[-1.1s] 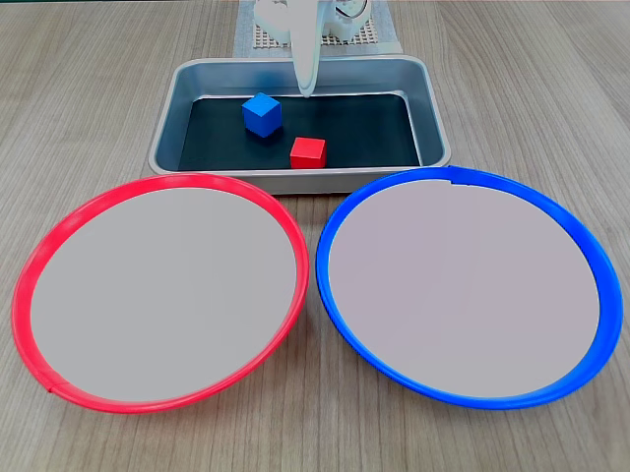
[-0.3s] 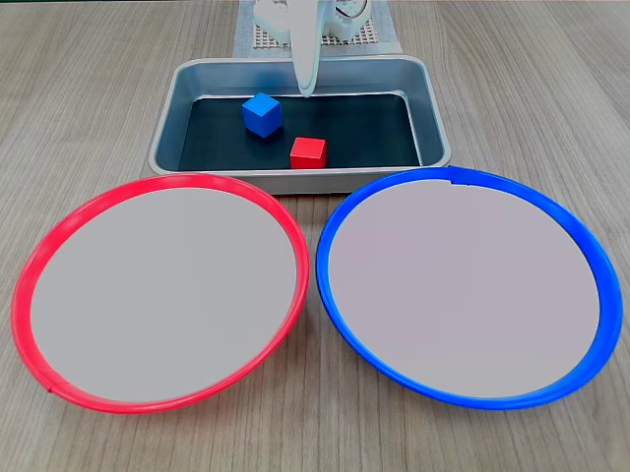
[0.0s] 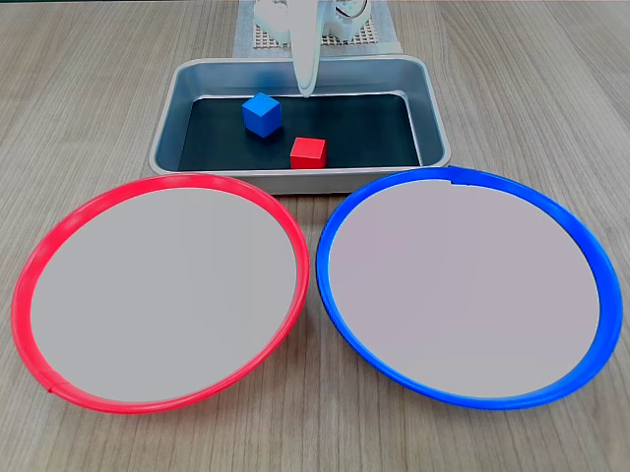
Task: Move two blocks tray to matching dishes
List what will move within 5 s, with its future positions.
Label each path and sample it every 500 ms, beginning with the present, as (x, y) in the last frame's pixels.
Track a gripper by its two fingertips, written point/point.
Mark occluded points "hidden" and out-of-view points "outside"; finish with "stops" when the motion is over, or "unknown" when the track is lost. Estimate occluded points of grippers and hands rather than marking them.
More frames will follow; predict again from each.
red cube: (308, 154) (308, 154) (302, 154) (273, 142) (211, 196) (171, 298) (167, 320) stops
blue cube: (262, 115) (262, 115) (262, 115) (262, 115) (262, 115) (262, 115) (262, 115) (257, 121) (285, 129) (429, 166) (456, 301)
white robot gripper: (306, 96)/(307, 92) (264, 80)/(278, 85) (273, 142)/(329, 152) (250, 145)/(294, 150) (180, 177)/(238, 181) (169, 142)/(205, 142) (216, 94)/(249, 86) (232, 113)/(270, 98) (259, 131)/(294, 112) (391, 146)/(460, 138) (391, 187)/(492, 198)

